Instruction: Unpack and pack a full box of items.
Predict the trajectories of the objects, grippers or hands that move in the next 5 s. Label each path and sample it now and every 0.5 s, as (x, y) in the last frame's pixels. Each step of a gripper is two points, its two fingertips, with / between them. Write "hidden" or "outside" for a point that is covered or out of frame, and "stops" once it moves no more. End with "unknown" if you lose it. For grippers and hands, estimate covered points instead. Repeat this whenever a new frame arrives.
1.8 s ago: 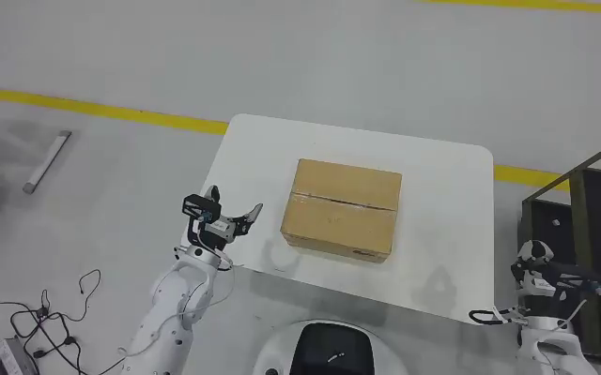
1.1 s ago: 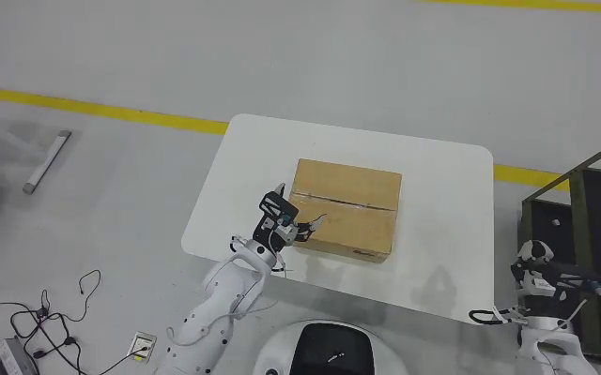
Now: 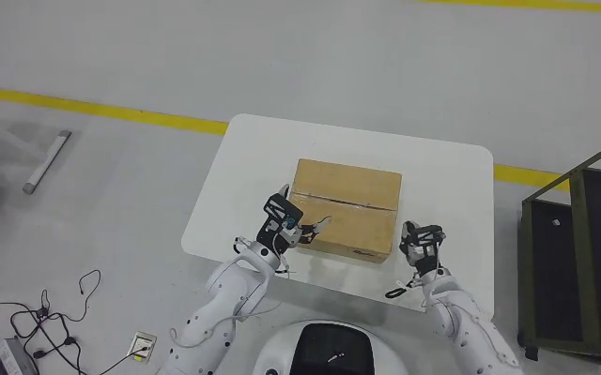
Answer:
brown cardboard box: (342, 209) (330, 208) stops
clear packing tape strip: (343, 202) (331, 202) (331, 202) (331, 202) (331, 202) (331, 202) (325, 200) (310, 196) (287, 192) (262, 188) (248, 186)
left gripper: (287, 185)/(331, 217) (289, 187)/(332, 217) (320, 189)/(352, 225) (339, 191)/(364, 228) (340, 192)/(361, 225) (345, 195)/(356, 219) (344, 199)/(348, 209) (321, 191)/(324, 196) (278, 178)/(281, 181) (233, 169)/(237, 171) (212, 170)/(216, 172)
right gripper: (405, 223)/(410, 221) (380, 226)/(386, 224) (446, 235)/(452, 233) (490, 241)/(496, 240) (496, 242)/(503, 241) (499, 242)/(506, 241) (496, 240)/(503, 239) (484, 238)/(490, 236) (472, 236)/(478, 234) stops

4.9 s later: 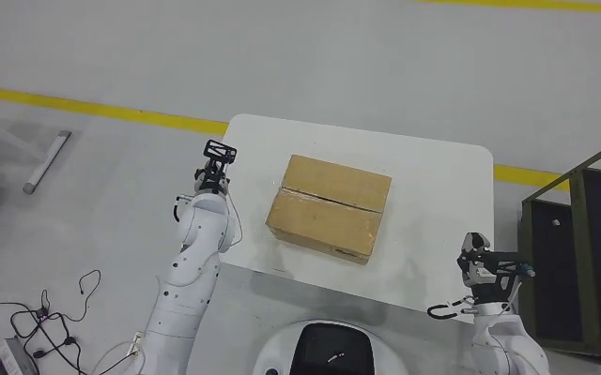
left gripper: (212, 169)/(216, 171) (212, 176)/(216, 178) (203, 179)/(219, 184) (181, 179)/(220, 188) (160, 183)/(208, 185) (192, 177)/(240, 187) (221, 176)/(268, 193) (244, 183)/(287, 206) (254, 186)/(295, 212) stops
right gripper: (469, 234)/(475, 232) (470, 236)/(477, 234) (469, 238)/(475, 236) (462, 240)/(469, 238) (454, 239)/(461, 237) (453, 240)/(460, 238) (441, 240)/(454, 234) (412, 239)/(441, 225) (383, 232)/(415, 216) (360, 224)/(385, 208) (358, 222)/(376, 211)

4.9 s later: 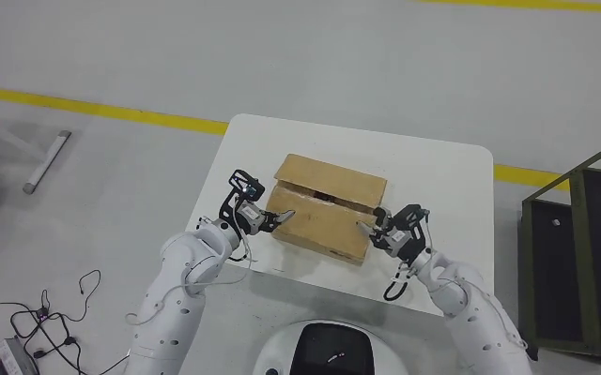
brown cardboard box: (325, 208) (323, 212) (327, 211) (333, 207) (334, 208) (334, 208) (333, 208) (334, 208) (333, 211) (331, 221) (331, 220)
left gripper: (254, 186)/(295, 212) (254, 186)/(295, 212) (254, 186)/(295, 212) (260, 191)/(293, 222) (277, 208)/(296, 235) (284, 222)/(292, 237) (289, 234)/(292, 239) (293, 247)/(295, 250) (285, 237)/(292, 249) (262, 195)/(288, 239) (263, 186)/(293, 227)
right gripper: (357, 222)/(377, 209) (362, 223)/(369, 217) (371, 218)/(377, 215) (383, 222)/(389, 219) (380, 232)/(386, 229) (377, 242)/(383, 238) (377, 249)/(398, 228) (393, 214)/(409, 202) (364, 228)/(370, 223) (356, 241)/(361, 236) (362, 236)/(370, 229)

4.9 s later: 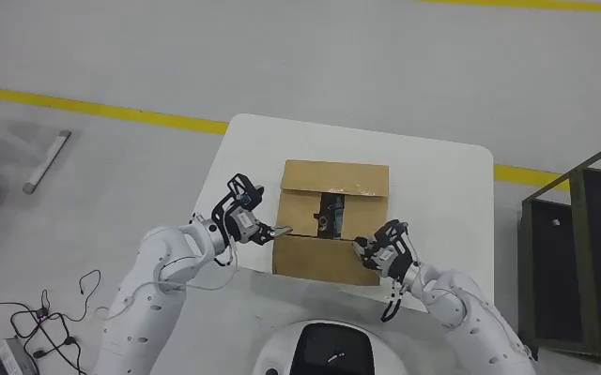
brown cardboard box: (332, 220) (331, 221) (331, 221) (331, 221) (330, 223) (328, 226) (327, 232) (330, 228) (330, 229) (328, 232) (324, 236)
left gripper: (263, 187)/(293, 229) (264, 182)/(295, 220) (265, 180)/(297, 217) (261, 177)/(294, 212) (262, 176)/(295, 211) (263, 176)/(296, 211) (266, 177)/(298, 214) stops
right gripper: (353, 243)/(358, 237) (396, 208)/(417, 197) (393, 204)/(407, 186) (377, 191)/(386, 179) (380, 188)/(388, 179) (385, 187)/(391, 181) (398, 193)/(405, 186) (408, 188)/(416, 181) (409, 189)/(417, 184) (407, 194)/(414, 189) (401, 197)/(407, 193)

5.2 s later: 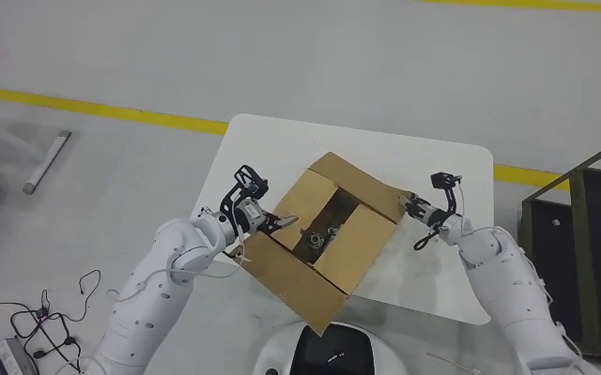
brown cardboard box: (323, 237) (326, 233) (327, 232) (327, 232) (323, 226) (317, 218) stops
left gripper: (267, 181)/(299, 217) (267, 180)/(299, 217) (266, 178)/(298, 216) (266, 178)/(298, 216) (266, 178)/(298, 216) (266, 178)/(298, 216) (274, 184)/(304, 218) (283, 190)/(311, 221) (291, 194)/(317, 225) (292, 193)/(316, 226) (291, 192)/(310, 217)
right gripper: (399, 199)/(405, 194) (405, 200)/(432, 192) (410, 233)/(438, 222) (393, 247)/(404, 241) (384, 224)/(390, 219) (377, 194)/(383, 189) (393, 207)/(399, 203) (409, 220)/(415, 217) (422, 231)/(429, 229) stops

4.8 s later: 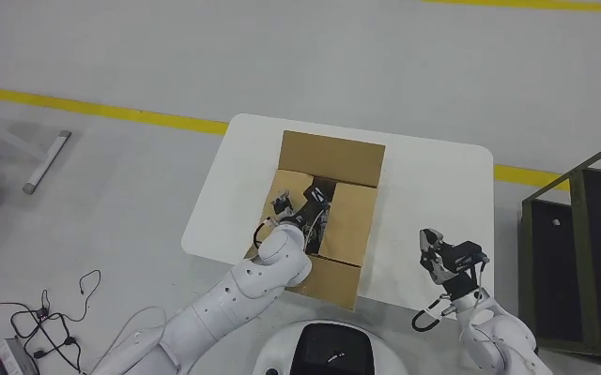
brown cardboard box: (316, 218) (316, 216) (347, 217) (353, 226) (351, 225) (350, 225) (349, 225) (345, 223) (342, 220) stops
left gripper: (287, 191)/(312, 222) (297, 194)/(308, 210) (302, 192)/(309, 200) (294, 187)/(299, 194) (282, 190)/(288, 193) (260, 188)/(278, 197) (242, 182)/(278, 200) (251, 180)/(290, 201) (284, 184)/(319, 216) (316, 192)/(346, 232) (341, 202)/(362, 247)
right gripper: (421, 232)/(427, 229) (421, 232)/(427, 229) (448, 228)/(455, 226) (460, 229)/(468, 226) (459, 231)/(466, 229) (446, 232)/(454, 229) (425, 226)/(432, 223) (418, 219)/(425, 216) (433, 219)/(440, 217) (446, 223)/(454, 221) (456, 230)/(464, 228)

